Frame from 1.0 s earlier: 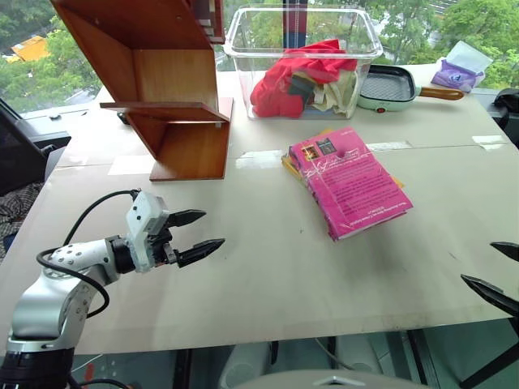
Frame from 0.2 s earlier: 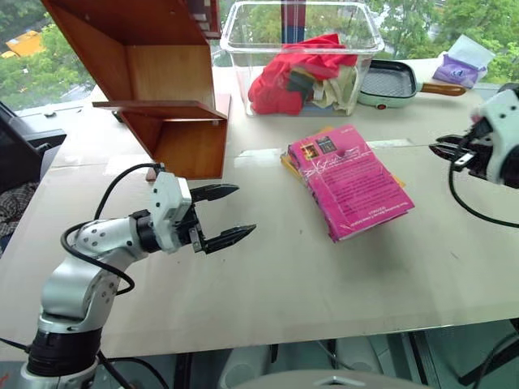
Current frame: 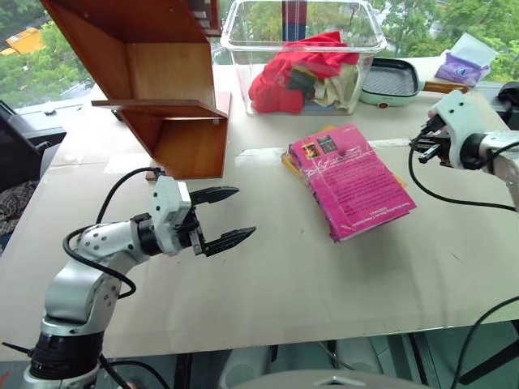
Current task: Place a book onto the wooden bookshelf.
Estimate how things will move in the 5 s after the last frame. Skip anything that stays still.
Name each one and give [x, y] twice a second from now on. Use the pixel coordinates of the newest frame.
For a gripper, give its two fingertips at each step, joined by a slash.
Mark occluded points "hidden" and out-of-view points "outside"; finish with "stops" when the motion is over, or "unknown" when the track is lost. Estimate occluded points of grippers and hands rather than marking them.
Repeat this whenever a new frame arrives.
pink book: [346, 180] [341, 178] [326, 181] [313, 186] [301, 192] [302, 193] [297, 196] [287, 197] [285, 197] [296, 197] [299, 197]
yellow book: [342, 176] [337, 174] [324, 177] [313, 182] [301, 187] [303, 187] [303, 187] [307, 187] [308, 187] [318, 189] [321, 190]
left gripper: [239, 190]/[256, 228] [238, 192]/[257, 229] [235, 201]/[253, 239] [231, 195]/[251, 234] [226, 197]/[246, 228] [226, 206]/[241, 222] [233, 217]/[230, 220] [227, 214]/[224, 217] [241, 203]/[235, 212] [254, 197]/[251, 207] [272, 198]/[268, 208]
right gripper: [412, 142]/[409, 145] [381, 154]/[378, 157] [361, 161]/[358, 165] [349, 165]/[347, 169] [339, 167]/[338, 171] [354, 163]/[353, 167] [334, 184]/[333, 188] [341, 183]/[341, 189] [387, 205]/[376, 253] [403, 208]/[385, 269] [407, 210]/[385, 271]

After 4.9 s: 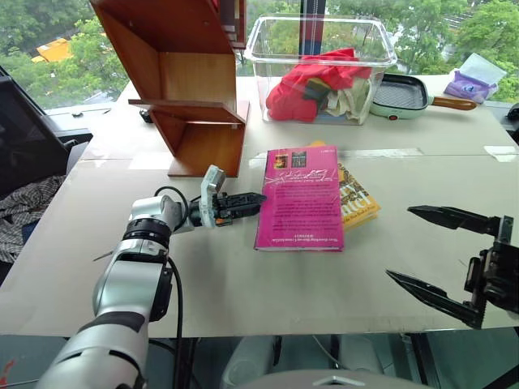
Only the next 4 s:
pink book: [301, 197] [291, 194] [278, 182] [302, 41] [181, 53] [157, 78] [157, 88] [156, 89] [160, 88]
yellow book: [323, 190] [315, 189] stops
left gripper: [267, 197]/[263, 207] [286, 201]/[279, 207] [270, 193]/[266, 199] [274, 79]/[264, 88] [176, 50]/[174, 70] [164, 68]/[164, 87] [158, 72]/[160, 95] [185, 121]/[188, 149] [227, 206]/[237, 226]
right gripper: [407, 209]/[385, 271] [405, 211]/[382, 271] [397, 211]/[376, 269] [408, 176]/[385, 233] [453, 96]/[413, 157] [467, 61]/[424, 130] [456, 70]/[419, 135] [461, 112]/[426, 168] [469, 177]/[439, 219]

